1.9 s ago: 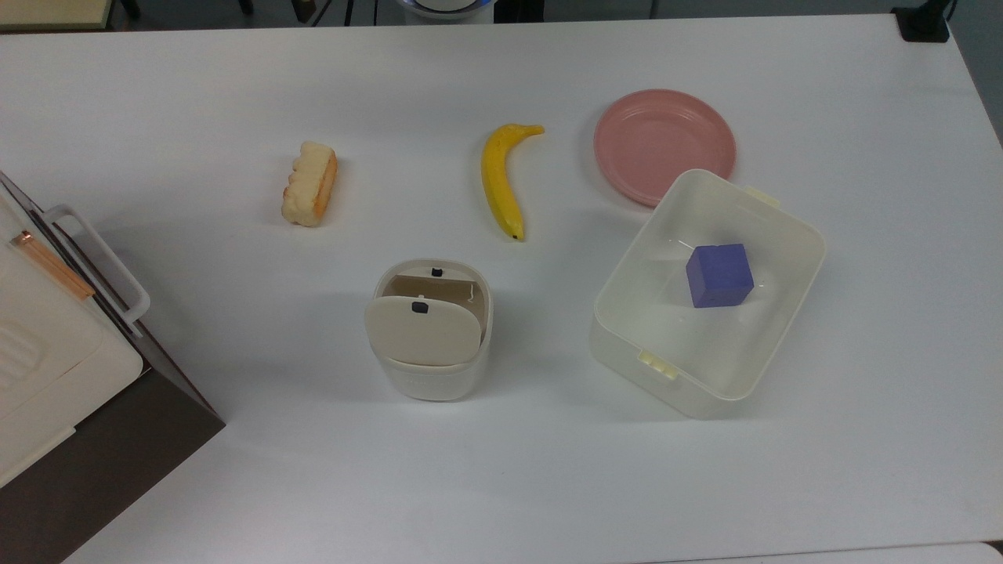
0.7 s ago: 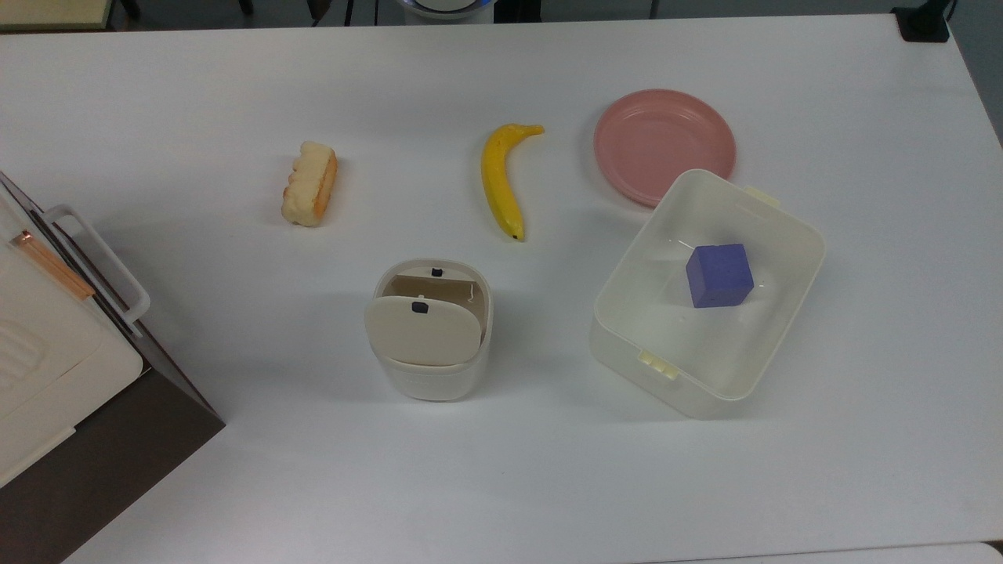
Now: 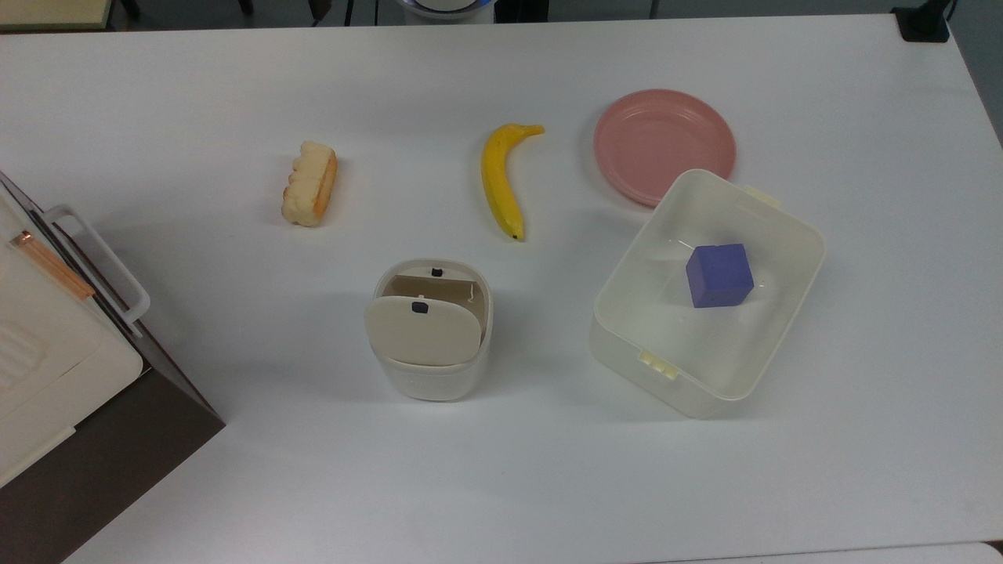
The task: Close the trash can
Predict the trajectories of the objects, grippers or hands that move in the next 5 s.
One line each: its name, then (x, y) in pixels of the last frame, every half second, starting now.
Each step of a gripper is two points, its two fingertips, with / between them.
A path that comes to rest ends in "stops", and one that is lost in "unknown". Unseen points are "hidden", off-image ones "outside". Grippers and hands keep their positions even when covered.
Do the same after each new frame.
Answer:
gripper: outside/(322, 17) outside/(321, 17) outside/(321, 17) outside/(320, 17) outside/(320, 17) outside/(321, 17) outside/(320, 15) outside/(318, 16) (253, 8)/(334, 30) (270, 33)/(357, 51) (258, 99)/(353, 120)

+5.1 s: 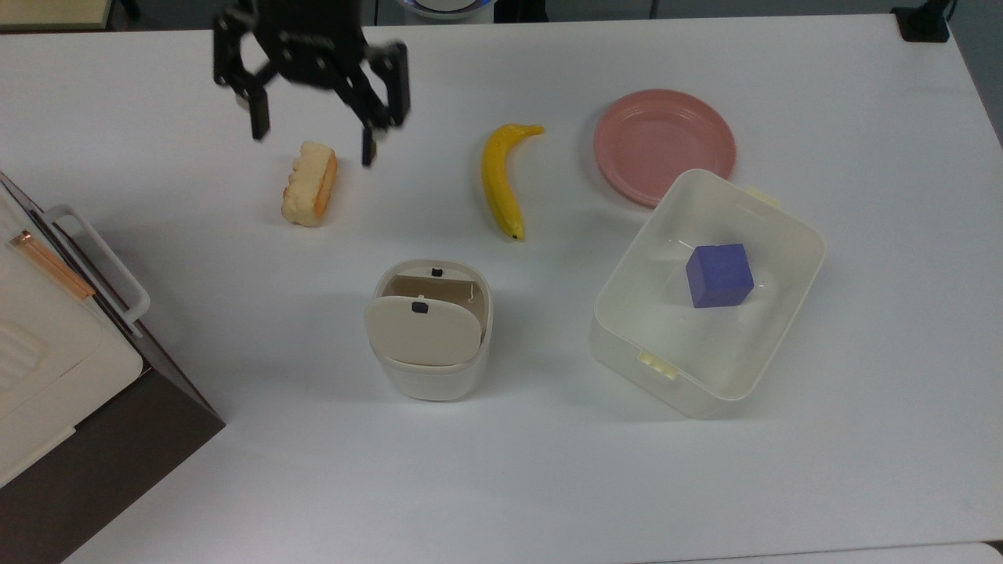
gripper: (267, 134)/(362, 158) (323, 208)/(378, 226) (366, 261)/(366, 261) (372, 291)/(373, 291) (385, 310)/(386, 311) (400, 317)/(401, 317) (399, 320)/(400, 320) (395, 314)/(396, 314) (429, 305)/(430, 305) (430, 300)/(430, 300) (425, 289)/(425, 289)

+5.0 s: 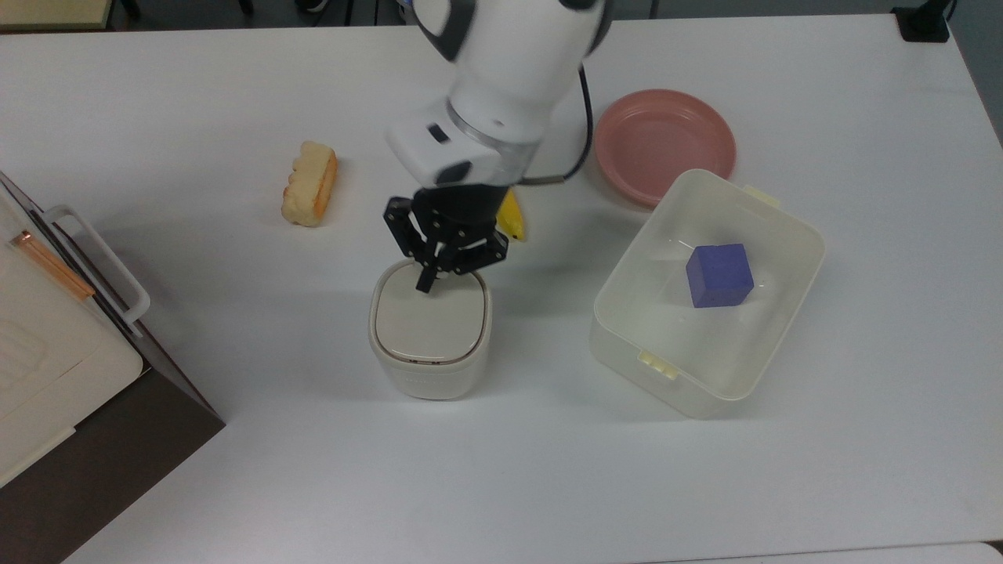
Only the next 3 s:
gripper: (423, 285)/(424, 286) (358, 119)/(359, 120) outside outside outside outside outside

